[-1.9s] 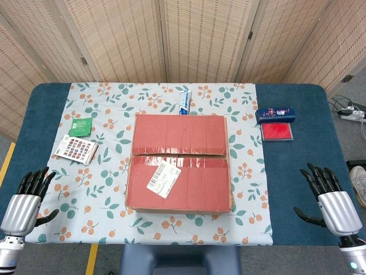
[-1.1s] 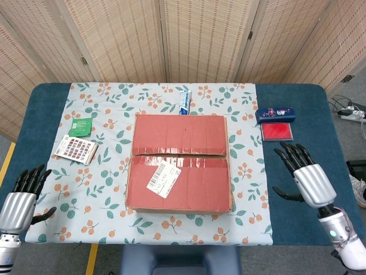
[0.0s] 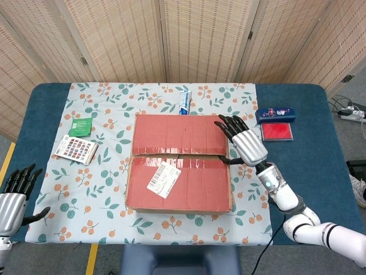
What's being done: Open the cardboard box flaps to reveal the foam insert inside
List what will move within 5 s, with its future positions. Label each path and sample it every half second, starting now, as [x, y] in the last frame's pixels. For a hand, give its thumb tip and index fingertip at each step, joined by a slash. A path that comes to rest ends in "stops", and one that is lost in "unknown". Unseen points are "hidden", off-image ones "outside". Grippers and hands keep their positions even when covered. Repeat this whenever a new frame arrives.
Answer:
left robot hand: [50, 208]/[42, 170] [45, 206]/[35, 167] [34, 203]/[18, 164] [37, 202]/[21, 163] [39, 201]/[22, 162] [38, 200]/[21, 162] [38, 200]/[21, 162] [36, 200]/[20, 162] [37, 200]/[21, 162] [39, 201]/[23, 163] [41, 202]/[25, 163]
right robot hand: [219, 156]/[215, 122] [211, 128]/[210, 89] [216, 93]/[218, 56] [216, 106]/[216, 71] [220, 140]/[218, 113] [225, 163]/[219, 144] [224, 165]/[217, 146] [218, 164]/[210, 145] [216, 168]/[205, 149] [217, 180]/[200, 159] [220, 215]/[196, 188]

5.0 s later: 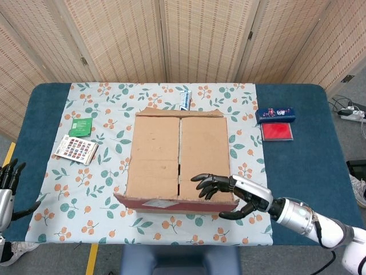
left robot hand: [41, 202]/[25, 163] [41, 202]/[26, 164] [41, 202]/[25, 164] [39, 202]/[22, 163] [37, 203]/[20, 164] [37, 204]/[19, 164] [36, 203]/[18, 164] [34, 203]/[16, 163] [31, 203]/[13, 163] stops
right robot hand: [220, 215]/[196, 188] [223, 246]/[199, 214] [211, 231]/[194, 201] [182, 196]/[177, 171] [163, 177]/[162, 159] [160, 173]/[162, 157] [161, 164]/[164, 149] [160, 170]/[163, 155] [168, 172]/[168, 157] [169, 171]/[168, 155] [173, 171]/[172, 155]

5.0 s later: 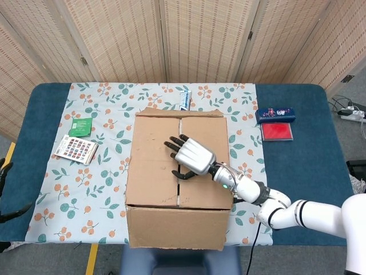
left robot hand: [31, 203]/[13, 163] [34, 203]/[16, 163] [37, 203]/[20, 164] [42, 203]/[27, 164] [45, 202]/[32, 163] [52, 195]/[46, 158] [84, 187]/[91, 164] [125, 177]/[138, 170] [154, 171]/[166, 170] [172, 171]/[183, 167] [183, 172]/[195, 166]
right robot hand: [172, 171]/[171, 155] [184, 168]/[184, 150] [203, 162]/[203, 146] [239, 161]/[241, 146] [270, 178]/[275, 165] [285, 188]/[287, 167] [303, 196]/[304, 172] [314, 201]/[314, 176] [326, 203]/[326, 178] [342, 206]/[341, 180] [356, 208]/[355, 182]

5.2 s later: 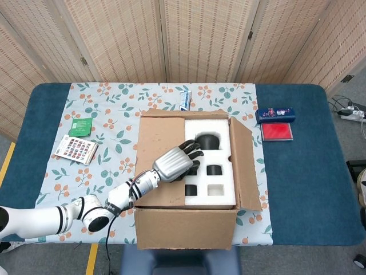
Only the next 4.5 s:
left robot hand: [186, 172]/[197, 168] [183, 169]/[194, 162] [177, 165]/[185, 160] [173, 163]/[183, 158] [169, 152]/[177, 146] [155, 138]/[163, 129] [134, 125]/[140, 115] [109, 117]/[112, 107] [80, 125]/[87, 113] [60, 152]/[61, 120]
right robot hand: [363, 209]/[362, 183] [363, 207]/[363, 182] [360, 206]/[359, 182] [356, 205]/[354, 181] [353, 206]/[352, 182] [348, 204]/[346, 181] [343, 203]/[341, 181] [340, 202]/[337, 180] [338, 200]/[337, 179] [337, 197]/[341, 171]

